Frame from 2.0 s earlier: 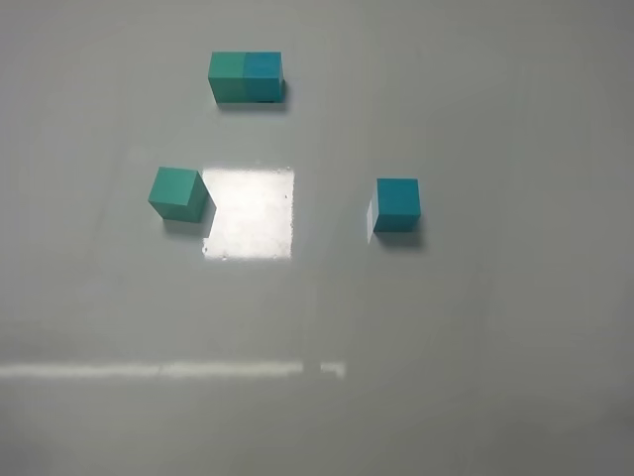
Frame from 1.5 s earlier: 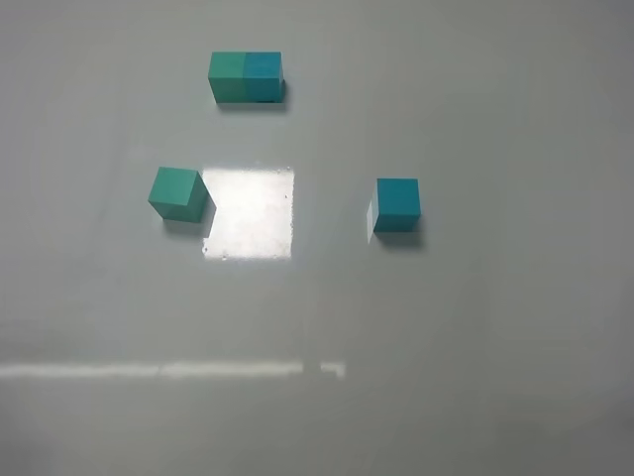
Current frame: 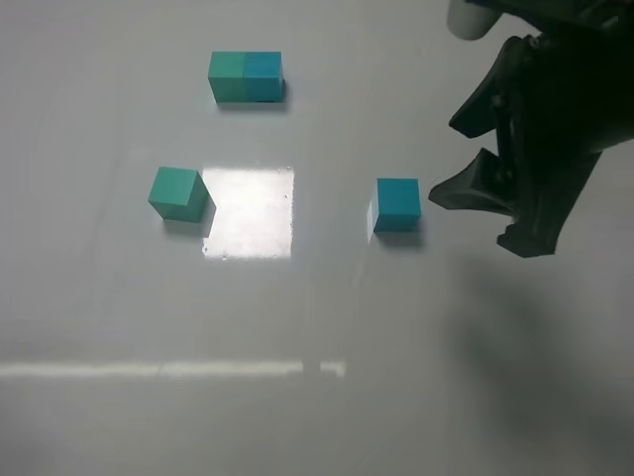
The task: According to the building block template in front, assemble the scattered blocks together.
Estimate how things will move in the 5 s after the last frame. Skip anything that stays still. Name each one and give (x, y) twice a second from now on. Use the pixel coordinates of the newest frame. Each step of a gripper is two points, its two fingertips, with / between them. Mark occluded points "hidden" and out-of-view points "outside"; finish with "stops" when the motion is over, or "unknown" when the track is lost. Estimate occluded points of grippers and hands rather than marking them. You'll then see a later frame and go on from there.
blue cube: (397, 204) (397, 204) (397, 204) (397, 204) (397, 204) (397, 204) (379, 175) (355, 139) (284, 143) hidden hidden
black robot gripper: (429, 197)/(450, 124) (398, 202)/(404, 125) (390, 213)/(393, 139) (389, 225)/(390, 157) (388, 235)/(388, 172) (384, 240)/(386, 179) (364, 210)/(369, 153) (339, 170)/(348, 119) (263, 179)/(273, 129) (231, 200)/(242, 152) (210, 215)/(221, 168)

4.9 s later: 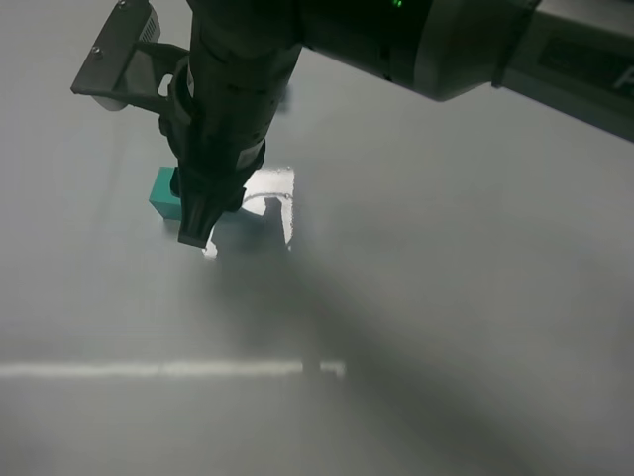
blue cube: hidden hidden hidden hidden hidden hidden hidden (214, 205) (213, 191) (212, 173) (221, 169)
green cube: (178, 194) (178, 194) (178, 194) (176, 194) (175, 194) (174, 194) hidden hidden hidden (165, 152) (174, 164)
black robot gripper: (207, 216)/(218, 170) (216, 214)/(226, 168) (212, 224)/(224, 179) (209, 222)/(223, 177) (206, 227)/(221, 177) (203, 231)/(219, 177) (188, 227)/(207, 172) (170, 220)/(192, 164) (171, 205)/(190, 152) (176, 188)/(192, 140) (196, 192)/(202, 144)

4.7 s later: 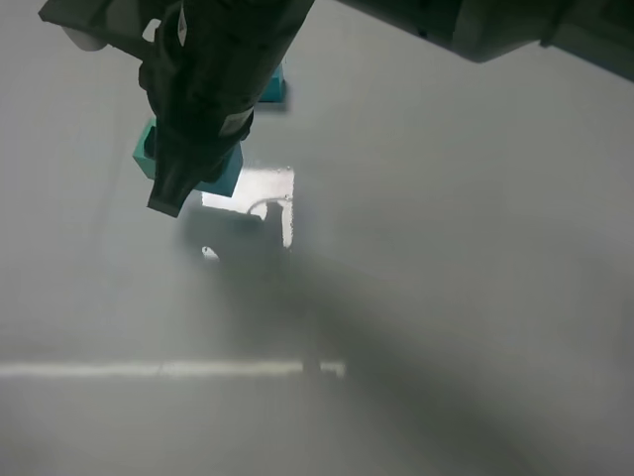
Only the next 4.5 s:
blue cube: (212, 165) (227, 181) (229, 198) (228, 201) (226, 204) stops
green cube: (165, 152) (182, 180) (185, 196) (184, 199) (183, 203) stops
black robot gripper: (178, 180)/(192, 134) (203, 205)/(208, 157) (206, 221)/(210, 174) (205, 225)/(209, 177) (202, 225)/(208, 169) (213, 196)/(227, 133) (320, 99)/(349, 43) (519, 47)/(553, 0) outside outside

